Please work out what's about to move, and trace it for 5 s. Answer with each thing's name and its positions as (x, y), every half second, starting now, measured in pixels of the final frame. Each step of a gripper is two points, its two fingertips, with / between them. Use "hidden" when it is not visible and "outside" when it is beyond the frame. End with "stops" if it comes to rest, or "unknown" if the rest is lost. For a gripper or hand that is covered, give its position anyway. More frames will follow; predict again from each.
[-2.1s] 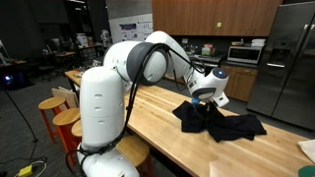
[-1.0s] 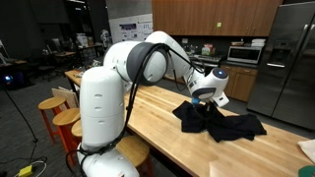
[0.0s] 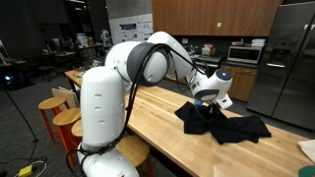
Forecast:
black garment: (221, 124) (229, 129) (235, 132) (234, 132) (230, 130) (225, 128) (219, 125) (214, 121) stops
gripper: (209, 111)/(209, 110) (217, 116)/(217, 115) (222, 121)/(223, 120) (219, 120)/(219, 119) (212, 117)/(212, 116) (208, 114)/(208, 113) (203, 108)/(203, 107) (200, 104)/(200, 102) stops

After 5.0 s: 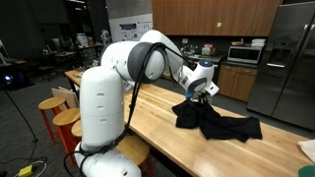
black garment: (214, 121) (214, 121) (214, 122) (218, 123) (228, 129) (235, 133) (237, 135) (239, 137) (232, 134) (225, 129) (221, 126)
gripper: (200, 105)/(200, 102) (200, 105)/(200, 102) (202, 106)/(202, 106) (209, 114)/(209, 114) (218, 122)/(218, 121) (223, 126)/(223, 125) (226, 130)/(226, 130) (223, 128)/(224, 128) (217, 123)/(217, 123) (210, 117)/(211, 117) (205, 113)/(205, 113)

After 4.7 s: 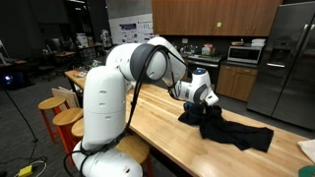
black garment: (222, 127) (219, 125) (216, 123) (213, 121) (213, 121) (214, 122) (216, 123) (218, 124) (223, 127) stops
gripper: (208, 115)/(208, 115) (203, 111)/(203, 110) (200, 105)/(200, 104) (197, 100)/(197, 100) (198, 98)/(198, 98) (204, 100)/(204, 100) (205, 103)/(205, 103) (210, 108)/(210, 108) (214, 110)/(214, 110) (215, 109)/(215, 108) (214, 105)/(214, 104)

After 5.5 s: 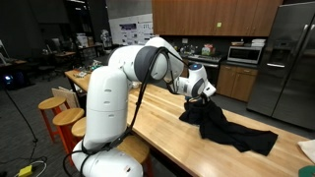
black garment: (223, 126) (218, 123) (212, 119) stops
gripper: (207, 104)/(207, 103) (202, 101)/(202, 100) (200, 94)/(200, 94) (200, 93)/(199, 93) (202, 95)/(202, 94) stops

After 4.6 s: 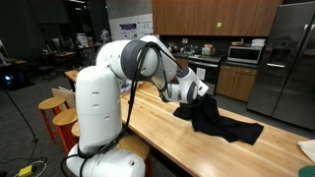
black garment: (213, 120) (213, 120) (211, 119) (208, 118) stops
gripper: (203, 96)/(203, 95) (202, 96)/(202, 96) (199, 95)/(199, 94) (194, 94)/(194, 94) (192, 95)/(192, 95) (190, 96)/(190, 96) (195, 96)/(195, 95) stops

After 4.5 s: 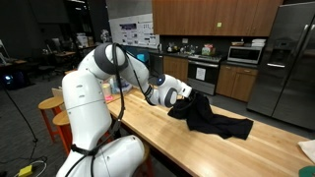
black garment: (207, 117) (207, 117) (207, 117) (207, 116) (206, 112) (212, 113) (220, 116) (227, 117) (225, 114) (220, 106) (219, 106)
gripper: (196, 95)/(196, 94) (196, 95)/(196, 94) (196, 95)/(196, 94) (195, 94)/(195, 94) (197, 87)/(197, 87) (206, 82)/(206, 82) (216, 80)/(216, 80) (226, 77)/(226, 76) (223, 75)/(223, 75) (219, 68)/(219, 68) (214, 74)/(214, 73)

